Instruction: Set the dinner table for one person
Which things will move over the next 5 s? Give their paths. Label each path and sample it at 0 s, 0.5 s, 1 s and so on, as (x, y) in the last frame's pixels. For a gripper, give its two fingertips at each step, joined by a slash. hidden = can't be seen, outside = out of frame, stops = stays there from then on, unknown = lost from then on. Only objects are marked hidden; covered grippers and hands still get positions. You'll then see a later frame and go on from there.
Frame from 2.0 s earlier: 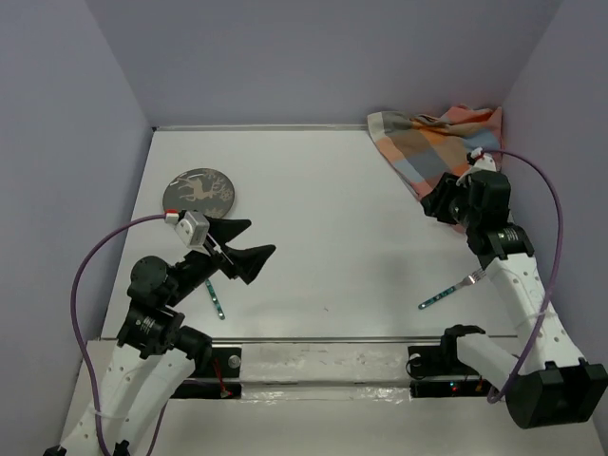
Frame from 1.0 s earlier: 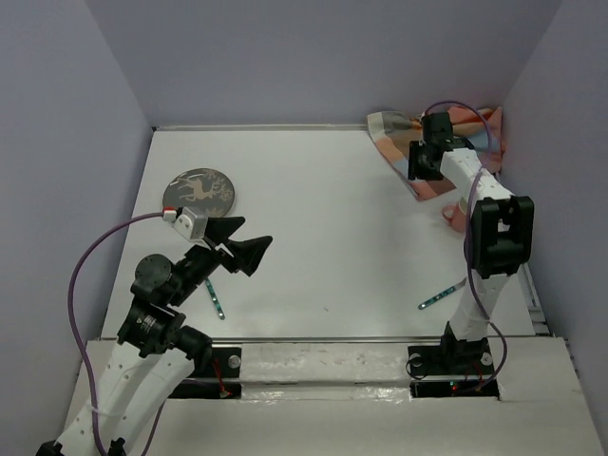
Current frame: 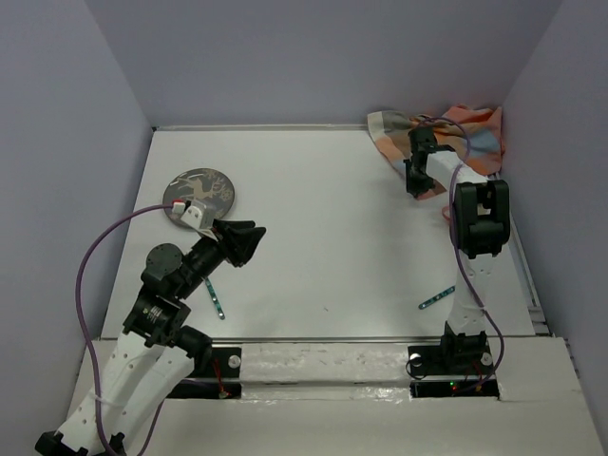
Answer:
checkered cloth placemat: (440, 147) (404, 170) (374, 177) (371, 177) (371, 177) (371, 177) (371, 177) (365, 179) (335, 193) stops
robot's left gripper: (255, 222)/(265, 227) (256, 222)/(258, 222) (259, 242)/(266, 240) (275, 247)/(291, 245) (287, 240)/(304, 238) (297, 235)/(315, 234) (296, 224)/(311, 223) (293, 223)/(293, 223) (257, 229)/(257, 229) stops
robot's right gripper: (416, 195)/(416, 195) (324, 197)/(324, 197) (305, 203)/(320, 200) (365, 198)/(374, 197) (377, 202)/(390, 201) (371, 213)/(384, 211) (364, 221)/(377, 219) (361, 227)/(376, 224) (374, 235)/(390, 238) (403, 235)/(418, 245) (411, 233)/(417, 238)

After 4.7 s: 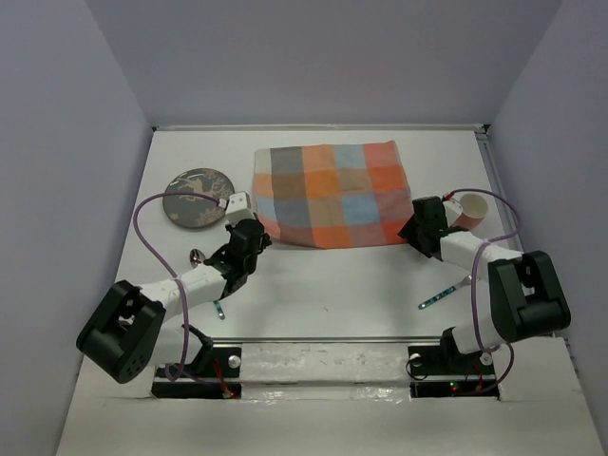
checkered cloth placemat: (331, 196) (335, 198) (339, 200) (334, 186) (330, 139) (324, 192) (322, 208) (323, 216) stops
robot's left gripper: (259, 225)/(259, 225) (257, 226)/(257, 226) (244, 185)/(244, 185) (225, 150)/(225, 150) (226, 108)/(226, 108) (241, 222)/(241, 222) (239, 237)/(239, 237) (234, 248)/(235, 247) (223, 258)/(242, 244) (220, 205)/(244, 200) (227, 217)/(257, 230)
robot's right gripper: (406, 234)/(421, 244) (413, 233)/(413, 233) (438, 189)/(438, 189) (452, 160)/(452, 160) (434, 104)/(434, 104) (405, 227)/(405, 227) (399, 253)/(399, 253) (402, 260)/(402, 260) (396, 261)/(407, 267) (422, 198)/(443, 206) (454, 185)/(475, 194)

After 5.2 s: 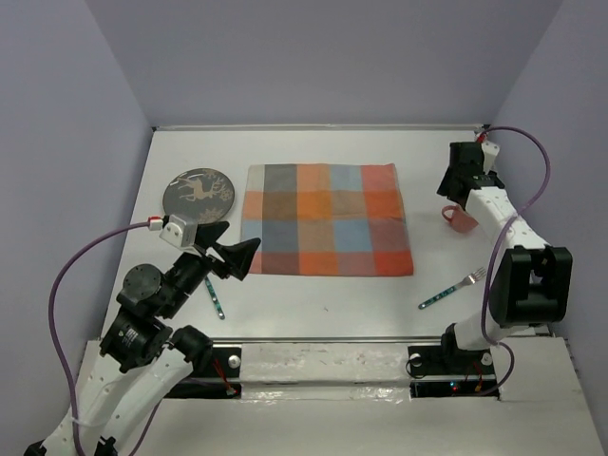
pink mug: (466, 213) (466, 213) (467, 217) (456, 207) (410, 172) (392, 173) (383, 173) stops
robot's left gripper: (229, 222)/(259, 238) (233, 227)/(261, 245) (235, 227)/(264, 245) (238, 226)/(267, 243) (233, 225)/(263, 240) (229, 224)/(260, 238) (228, 223)/(259, 237) (229, 223)/(259, 236) (222, 220)/(255, 230) (189, 218)/(224, 216) (183, 218)/(218, 214)
robot's right gripper: (452, 192)/(472, 200) (457, 200)/(470, 205) (464, 204)/(465, 205) (462, 198)/(462, 198) (400, 158)/(401, 158) (380, 164)/(380, 164) (376, 167)/(376, 167) (369, 168)/(371, 167) (359, 157)/(380, 155) (276, 162)/(293, 163) (236, 210)/(247, 213)

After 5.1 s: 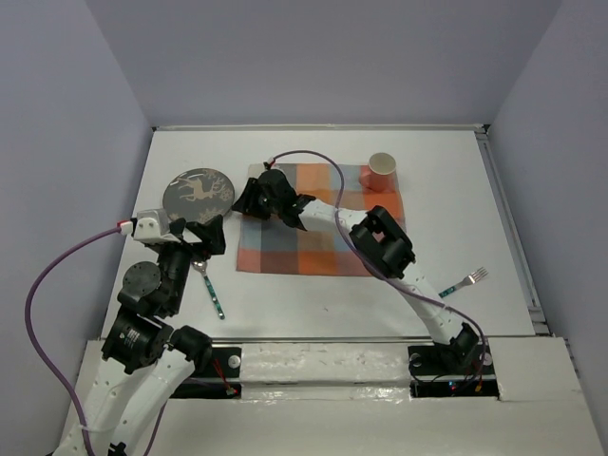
gray reindeer plate: (199, 198) (198, 198) (200, 200) (224, 206) (278, 215) (312, 224) stops
robot's left gripper: (184, 218)/(219, 215) (188, 217)/(223, 216) (186, 217)/(221, 216) (171, 217)/(207, 213) (199, 217)/(234, 219) (204, 218)/(238, 221) (205, 218)/(238, 221) (204, 218)/(237, 221) (163, 227)/(197, 216) (125, 239)/(154, 216) (121, 242)/(149, 219)
robot's right gripper: (233, 208)/(243, 211) (224, 202)/(232, 207) (222, 207)/(222, 207) (242, 209)/(242, 209) (323, 231)/(323, 231) (338, 228)/(338, 228) (334, 227)/(338, 231) (339, 217)/(358, 230) (293, 249)/(312, 246) (224, 285)/(237, 275) (207, 296)/(218, 286)

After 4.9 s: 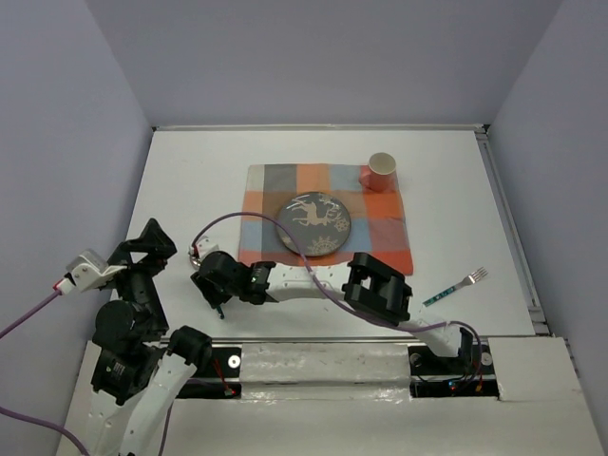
teal-handled spoon: (207, 282) (203, 281) (281, 216) (347, 209) (361, 217) stops
robot's left gripper: (122, 241)/(151, 219) (122, 242)/(150, 221) (131, 237)/(160, 220) (140, 233)/(171, 221) (142, 233)/(173, 221) (142, 233)/(173, 221) (143, 232)/(174, 220) (148, 231)/(179, 224) (158, 230)/(188, 226) (165, 233)/(194, 230) (165, 233)/(194, 230)
robot's right gripper: (206, 295)/(217, 285) (214, 289)/(215, 288) (273, 240)/(275, 240) (355, 221)/(357, 221) (363, 225)/(365, 225) (360, 230)/(362, 230) (353, 230)/(368, 230) (385, 226)/(407, 235) (435, 272)/(441, 280) (455, 280)/(465, 298) (442, 284)/(447, 292)

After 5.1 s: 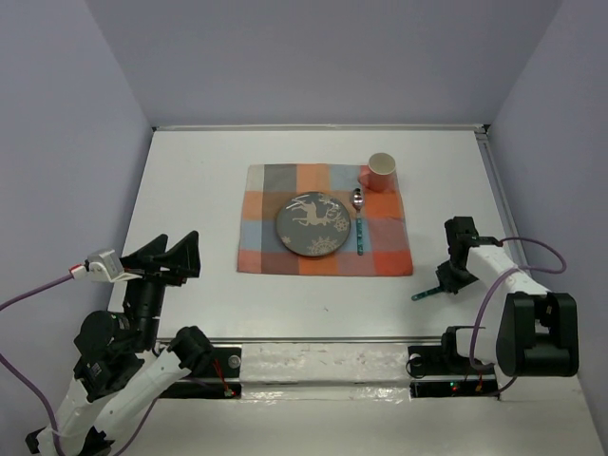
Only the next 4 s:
teal-handled fork: (448, 286) (403, 237) (276, 211) (259, 219) stops
robot's right gripper: (443, 286)/(445, 289) (408, 224)/(408, 224) (276, 216)/(277, 216) (257, 219)/(257, 219) (256, 223)/(257, 223) (257, 223)/(258, 223) (254, 223)/(262, 224) (255, 222)/(267, 223) (292, 209)/(309, 202)

